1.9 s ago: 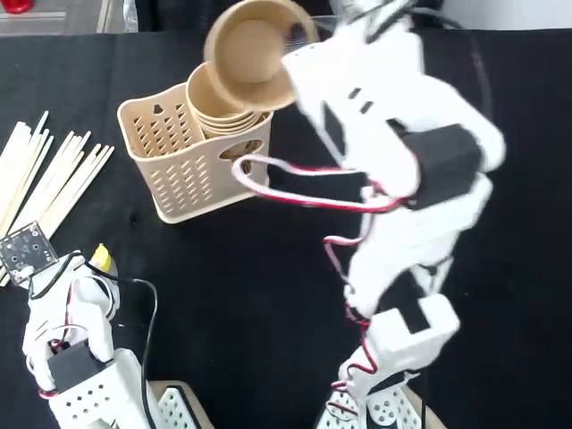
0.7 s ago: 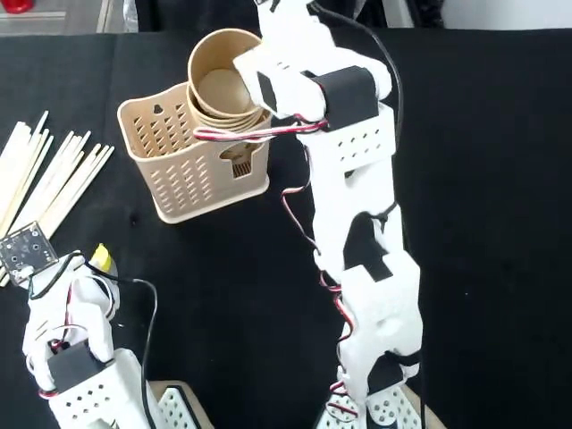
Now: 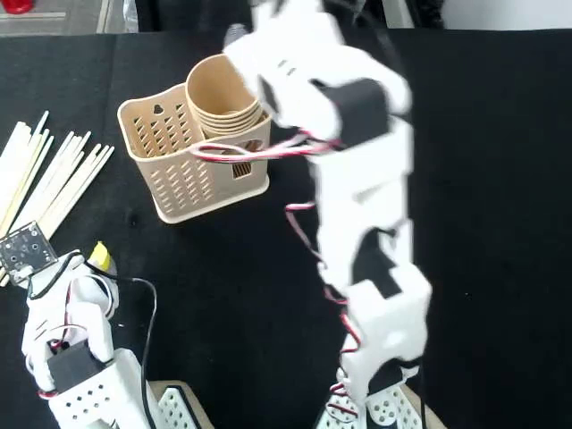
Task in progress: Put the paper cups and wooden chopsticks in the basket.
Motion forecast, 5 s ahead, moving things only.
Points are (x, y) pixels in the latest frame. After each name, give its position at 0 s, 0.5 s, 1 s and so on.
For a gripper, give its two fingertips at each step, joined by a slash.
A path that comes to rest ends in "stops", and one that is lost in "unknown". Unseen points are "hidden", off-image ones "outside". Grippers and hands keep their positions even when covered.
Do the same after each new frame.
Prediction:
wooden chopstick: (68, 210) (68, 210) (68, 210) (68, 210) (68, 210) (64, 211) (54, 198) (40, 160) (47, 115) (81, 85) (90, 90)
wooden chopstick: (63, 208) (63, 208) (63, 208) (63, 208) (63, 208) (60, 209) (51, 196) (38, 159) (45, 115) (80, 85) (88, 90)
left gripper: (93, 242)/(100, 241) (55, 223)/(68, 223) (47, 170)/(70, 173) (52, 156)/(77, 161) (71, 162)/(94, 171) (83, 166)/(99, 174) (72, 153)/(79, 156) (42, 121)/(48, 123) (23, 70)/(30, 68) (38, 15)/(48, 11) (61, 27)/(73, 22)
right gripper: (255, 76)/(232, 30) (429, 76)/(438, 54) (443, 147)/(456, 143) (420, 192)/(431, 192) stops

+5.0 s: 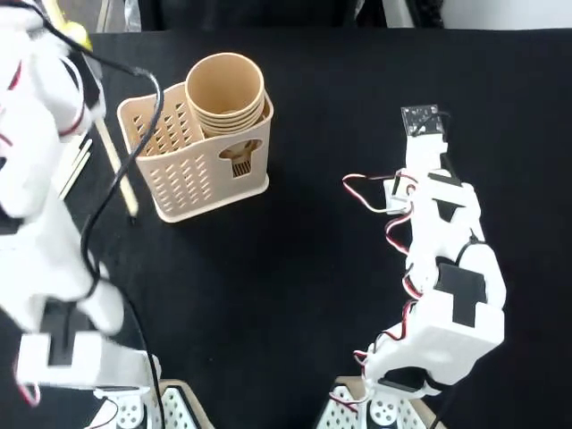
wooden chopstick: (90, 90) (76, 79) (103, 52) (137, 89) (168, 128) (181, 126) stops
wooden chopstick: (88, 90) (74, 79) (101, 52) (139, 92) (183, 121) stops
wooden chopstick: (47, 197) hidden (47, 197) (47, 197) (47, 197) (47, 197) (47, 197) (45, 198) (32, 179) (18, 140) (30, 106)
wooden chopstick: (50, 206) hidden (50, 206) (50, 206) (50, 206) (50, 206) (50, 206) (49, 207) (45, 201) (66, 192) (81, 189)
wooden chopstick: (50, 219) hidden (50, 219) (50, 219) (50, 219) (50, 219) (50, 219) (54, 218) (55, 213) (80, 206) (100, 205)
left gripper: (61, 27)/(73, 22) (54, 53)/(70, 46) (74, 25)/(88, 18) (111, 55)/(147, 47) (27, 94)/(61, 98) (36, 154)/(63, 164) (49, 163)/(72, 174) (55, 167)/(69, 175) (37, 140)/(45, 142) (10, 95)/(13, 94) (0, 57)/(0, 53)

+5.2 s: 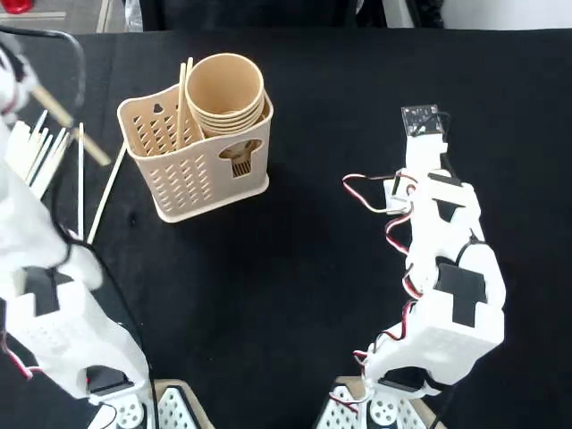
wooden chopstick: (41, 95) (111, 52) (103, 76) (101, 108) (94, 60) (134, 83) (175, 116) (170, 123) stops
left gripper: (0, 43)/(0, 38) (64, 0)/(76, 0) (76, 16)/(89, 13) (81, 71)/(96, 65) (68, 48)/(85, 40) (101, 49)/(119, 44) (109, 69)/(149, 61) (27, 112)/(65, 115) (43, 139)/(76, 142) (61, 148)/(91, 150) (74, 152)/(101, 154)

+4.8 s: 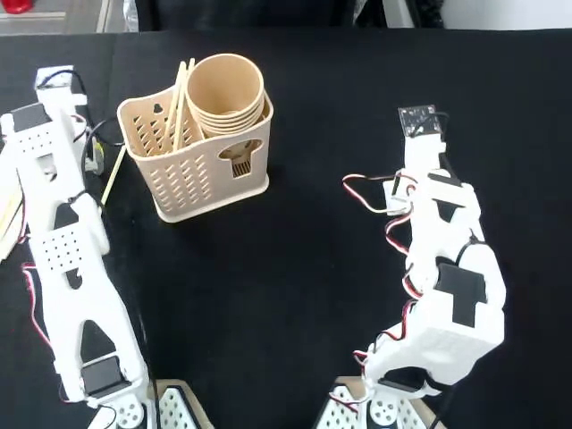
wooden chopstick: (80, 189) (80, 189) (80, 189) (80, 189) (82, 189) (60, 162) (45, 146) (41, 149) (38, 147) (49, 87) (142, 100)
wooden chopstick: (102, 206) (102, 206) (102, 206) (100, 206) (91, 197) (87, 191) (86, 190) (86, 190) (86, 190) (86, 190) hidden
left gripper: (71, 154)/(100, 156) (77, 149)/(103, 152) (91, 147)/(126, 152) (89, 152)/(126, 157) (98, 157)/(109, 160) (70, 129)/(78, 131) (49, 106)/(56, 107) (21, 65)/(30, 63) (0, 73)/(4, 70) (29, 84)/(53, 73) (125, 71)/(143, 69)

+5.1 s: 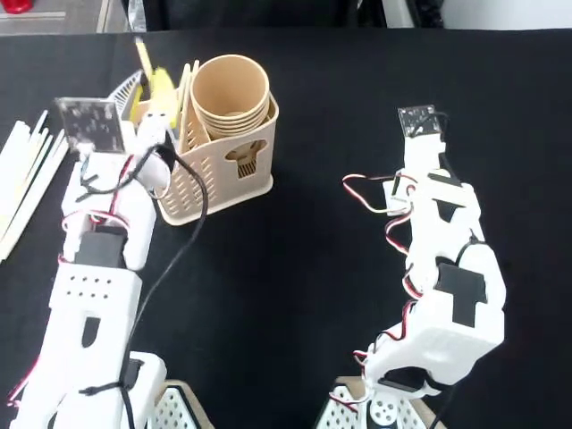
wooden chopstick: (161, 103) (189, 125) stops
wooden chopstick: hidden (86, 190) (86, 190) (63, 173) (40, 156) (18, 139) (69, 134) (120, 130) (172, 125) (178, 130) (178, 130)
left gripper: (144, 69)/(161, 68) (61, 72)/(113, 72) (57, 131)/(95, 132) (42, 118)/(70, 119) (26, 105)/(45, 107) (11, 93)/(20, 94) (53, 90)/(70, 88) (95, 86)/(120, 82) (137, 83)/(170, 76) (43, 114)/(87, 117) (13, 141)/(47, 147)

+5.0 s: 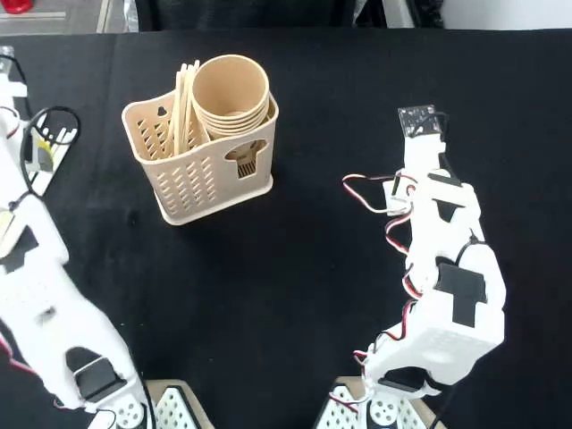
wooden chopstick: (20, 192) (20, 192) (20, 190) (20, 188) (25, 152) (23, 136) (32, 130) (43, 126) (61, 118) (112, 68) (135, 65)
wooden chopstick: (34, 195) (34, 195) (33, 195) (32, 195) (39, 193) (71, 199) (102, 184) (132, 165) (138, 161) hidden hidden
wooden chopstick: (38, 196) (38, 196) (42, 195) (46, 193) (73, 189) (87, 188) (89, 188) (89, 188) (89, 188) hidden hidden
left gripper: (13, 141)/(47, 147) (7, 154)/(38, 168) (10, 153)/(31, 163) (14, 152)/(25, 157) (4, 125)/(13, 127) (0, 108)/(2, 106) (5, 83)/(10, 79) (12, 54)/(23, 49) (36, 72)/(50, 65) (85, 36)/(101, 30) (107, 12)/(122, 7)

